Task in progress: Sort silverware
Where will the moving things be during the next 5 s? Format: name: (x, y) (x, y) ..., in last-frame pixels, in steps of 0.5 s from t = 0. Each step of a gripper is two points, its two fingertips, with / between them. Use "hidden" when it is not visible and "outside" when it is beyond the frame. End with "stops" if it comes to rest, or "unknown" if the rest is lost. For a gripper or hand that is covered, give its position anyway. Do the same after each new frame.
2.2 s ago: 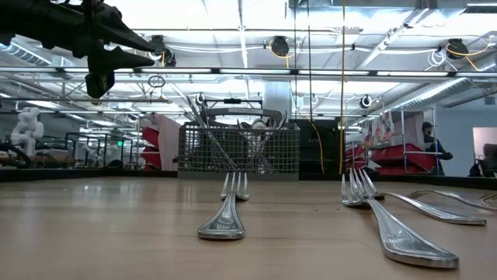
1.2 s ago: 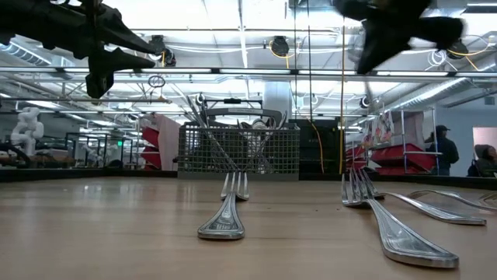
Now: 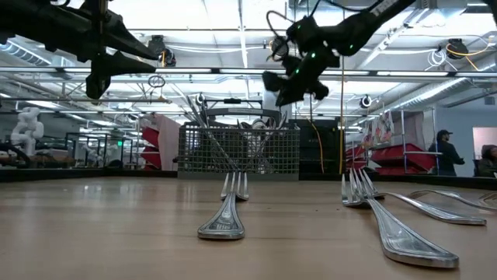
silver fork: (280, 124) (273, 135) (264, 142) stops
silver fork: hidden hidden hidden hidden hidden hidden hidden (491, 173) (390, 91) (329, 57) (297, 78)
silver fork: (492, 198) (492, 198) (492, 198) (492, 198) (492, 198) (492, 198) (492, 198) (483, 196) stops
robot's right gripper: (279, 103)/(279, 103) (277, 99)/(281, 100) (302, 64)/(308, 66) (414, 66)/(422, 73) outside outside outside outside (359, 77)/(359, 77) (328, 35)/(328, 35) (289, 67)/(289, 67)

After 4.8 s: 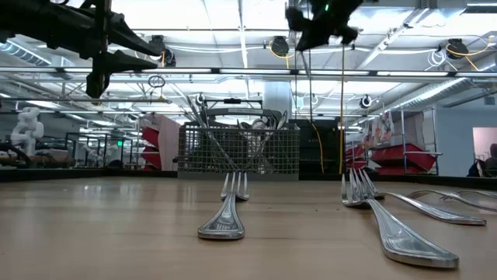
silver fork: (302, 60) (292, 100) (285, 120) (281, 138) stops
silver fork: (481, 195) (481, 195) (481, 195) (481, 195) (481, 195) (481, 195) (481, 195) (481, 195) (481, 190) (390, 82) (353, 51)
robot's left gripper: (158, 65)/(160, 54) (158, 67)/(160, 56) (157, 72)/(161, 61) (157, 74)/(160, 63) (157, 73)/(160, 62) (158, 70)/(161, 59) (159, 68)/(161, 57) (158, 67)/(161, 56) (158, 67)/(161, 56) (165, 39)/(165, 27) (165, 39)/(166, 27)
robot's right gripper: (298, 48)/(298, 48) (289, 84)/(289, 84) (282, 110)/(282, 111) (283, 81)/(288, 85) (378, 64)/(380, 71) (438, 114)/(443, 117) outside (482, 216)/outside outside (368, 76)/(369, 76) (342, 39)/(342, 39)

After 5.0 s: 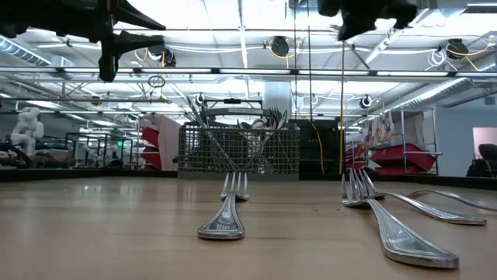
silver fork: (353, 51) (298, 74) (278, 103) (292, 110) (289, 104) (287, 128) (283, 145) stops
robot's left gripper: (165, 39)/(166, 27) (164, 43)/(166, 32) (163, 50)/(165, 39) (163, 53)/(165, 42) (162, 53)/(165, 43) (162, 54)/(165, 43) (164, 46)/(165, 34) stops
robot's right gripper: (342, 39)/(342, 39) (285, 65)/(285, 65) (267, 87)/(267, 87) (287, 90)/(288, 90) (285, 86)/(287, 88) (292, 99)/(294, 100) (337, 91)/(339, 94) (413, 144)/(417, 148) (431, 156)/(443, 162) (433, 227)/(457, 230) (456, 205)/(457, 205)

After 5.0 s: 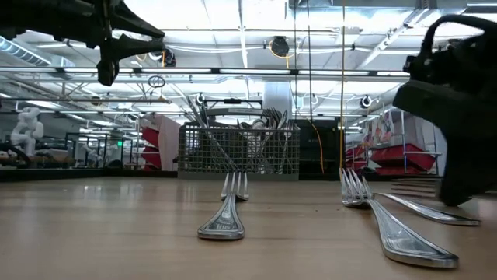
silver fork: (458, 191) (374, 51) hidden hidden (240, 2) (233, 2) hidden (225, 21) (264, 45) (285, 70) (289, 110)
robot's left gripper: (164, 46)/(164, 33) (167, 37)/(167, 25) (193, 1)/outside outside outside outside outside outside (261, 24)/(261, 24) (283, 42)/(284, 42) (293, 85)/(293, 85)
robot's right gripper: (456, 205)/(457, 205) (338, 53)/(338, 53) outside outside outside outside outside (243, 48)/(254, 59) (296, 67)/(305, 72) (339, 80)/(350, 88) (354, 76)/(367, 86)

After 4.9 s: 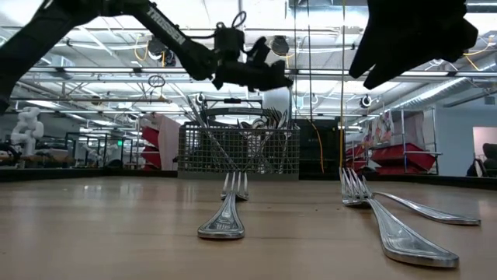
silver fork: (290, 107) (289, 121) (288, 135) (287, 146) stops
silver fork: (408, 203) (408, 203) (408, 203) (408, 203) (414, 193) (392, 110) hidden hidden hidden hidden hidden
silver fork: (393, 222) (393, 222) (393, 222) (393, 222) (421, 211) (435, 208) (432, 212) stops
robot's left gripper: (291, 78)/(292, 78) (294, 99)/(296, 99) (285, 54)/(288, 51) outside outside outside outside outside outside outside outside
robot's right gripper: (352, 76)/(364, 86) (358, 78)/(371, 87) (372, 101)/(387, 109) (362, 189)/(382, 202) (396, 223)/(398, 223) (372, 120)/(372, 120) (329, 6)/(329, 6) outside outside outside outside

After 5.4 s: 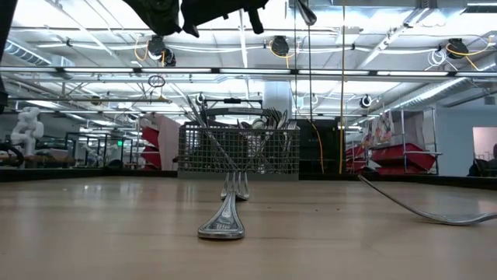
silver fork: (301, 3) (286, 23) (282, 66) (288, 103) (286, 110) (284, 120) (283, 137) stops
robot's left gripper: outside outside (288, 58)/(288, 57) (295, 84)/(295, 83) (294, 98)/(297, 96) (290, 94)/(294, 89) outside outside outside outside outside
robot's right gripper: outside outside (335, 10)/(346, 15) (334, 12)/(344, 17) (333, 13)/(342, 18) (331, 11)/(339, 18) (336, 54)/(343, 70) (401, 137)/(402, 144) outside outside (426, 186)/(427, 186)

